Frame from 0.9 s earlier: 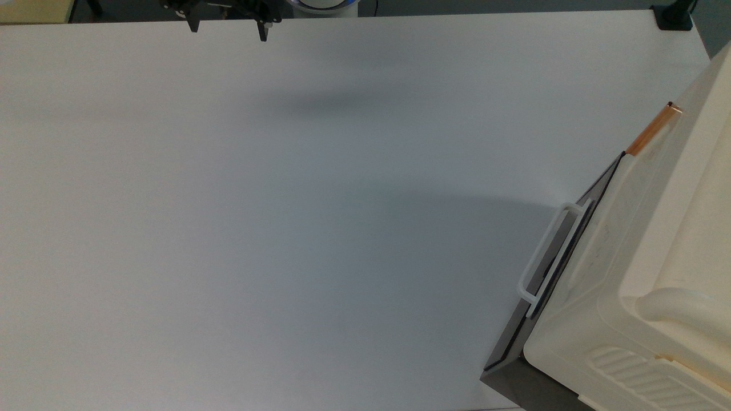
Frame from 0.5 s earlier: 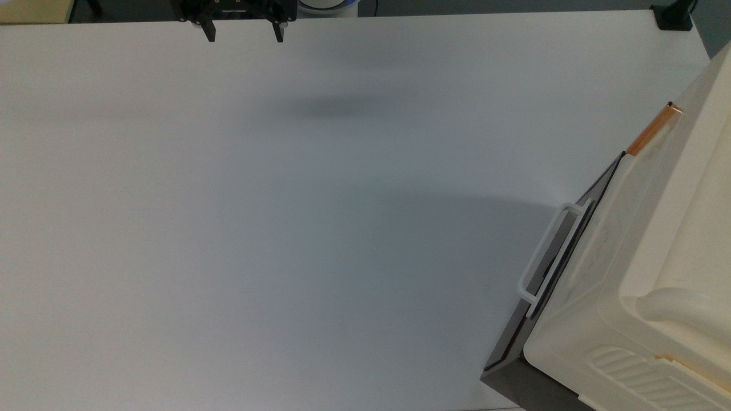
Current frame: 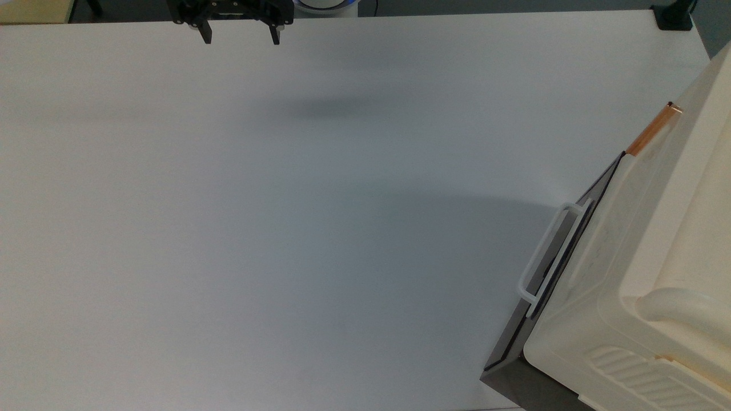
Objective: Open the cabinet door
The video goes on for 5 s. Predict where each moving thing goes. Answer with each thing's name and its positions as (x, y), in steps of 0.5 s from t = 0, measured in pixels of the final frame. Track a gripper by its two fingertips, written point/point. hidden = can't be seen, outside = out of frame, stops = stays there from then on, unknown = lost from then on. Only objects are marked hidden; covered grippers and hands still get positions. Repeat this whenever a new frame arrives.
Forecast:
cream cabinet door with wooden handle: (626, 207) (626, 207) (626, 207) (626, 207) (626, 207) (626, 207) (626, 207) (626, 207) (626, 207) (611, 207) (588, 201)
gripper: (215, 42)/(276, 42) (277, 66)/(339, 51) (410, 109)/(463, 81) (568, 125)/(603, 93) (612, 126)/(634, 105) (627, 132)/(643, 116) (643, 123)/(658, 108) (654, 120)/(667, 107) (654, 125)/(662, 117) (640, 115)/(646, 108) (564, 100)/(577, 86)

